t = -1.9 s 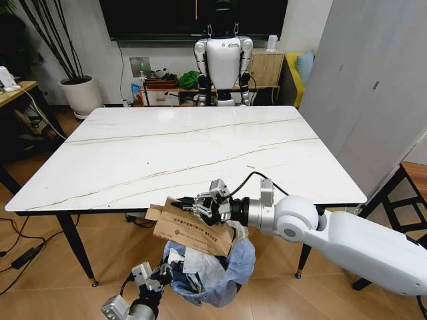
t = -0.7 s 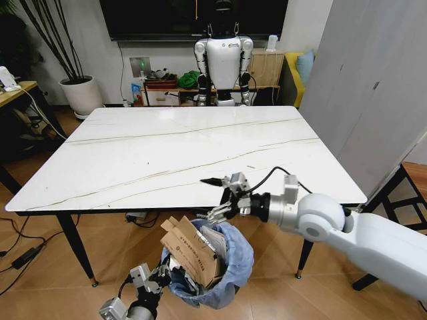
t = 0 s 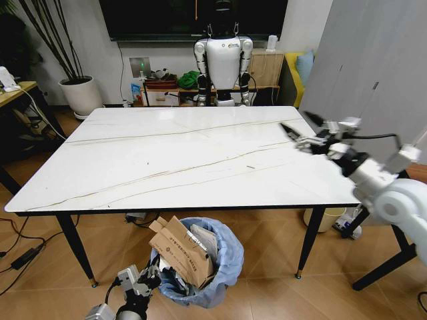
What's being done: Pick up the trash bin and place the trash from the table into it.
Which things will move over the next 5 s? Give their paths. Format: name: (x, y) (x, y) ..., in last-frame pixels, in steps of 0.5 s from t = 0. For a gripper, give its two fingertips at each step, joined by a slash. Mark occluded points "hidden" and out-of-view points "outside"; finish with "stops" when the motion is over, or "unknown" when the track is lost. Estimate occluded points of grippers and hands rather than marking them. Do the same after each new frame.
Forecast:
brown cardboard box: (181, 252) (175, 251) (169, 250) (163, 249) (158, 249) (157, 248) (158, 248) (161, 249) (164, 250) stops
trash bin with blue liner: (197, 262) (191, 261) (182, 260) (173, 260) (165, 259) (164, 258) (164, 258) (167, 258) (170, 259) stops
robot's left gripper: (159, 255)/(159, 255) (153, 253)/(154, 253) (146, 250)/(146, 250) (138, 254)/(138, 254) (131, 253)/(131, 253) (131, 252)/(131, 252) (123, 251)/(123, 251) (126, 253)/(127, 252) (136, 254)/(137, 254) stops
robot's right gripper: (310, 113)/(291, 123) (359, 146)/(334, 153) (389, 181)/(360, 185) stops

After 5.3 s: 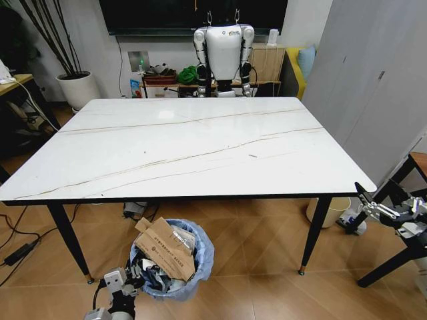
brown cardboard box: (165, 249) (165, 250) (167, 250) (169, 250) (171, 250) (172, 250) (173, 251) stops
trash bin with blue liner: (171, 259) (171, 260) (173, 260) (175, 260) (178, 260) (180, 260) (180, 261) (180, 263) stops
robot's left gripper: (137, 254)/(137, 254) (137, 255)/(137, 255) (138, 255)/(138, 255) (141, 255)/(141, 255) (144, 256)/(144, 255) (146, 256)/(146, 256) (147, 257)/(147, 257) (147, 261)/(148, 261) stops

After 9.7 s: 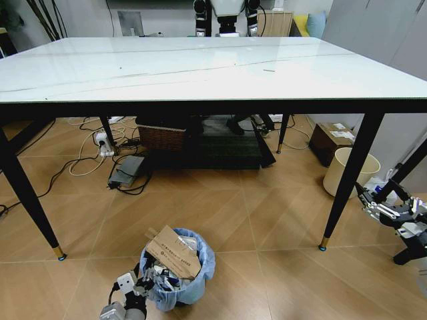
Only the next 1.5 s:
robot's left gripper: (140, 266)/(153, 260) (120, 262)/(147, 253) (104, 242)/(134, 233) (99, 229)/(131, 222)

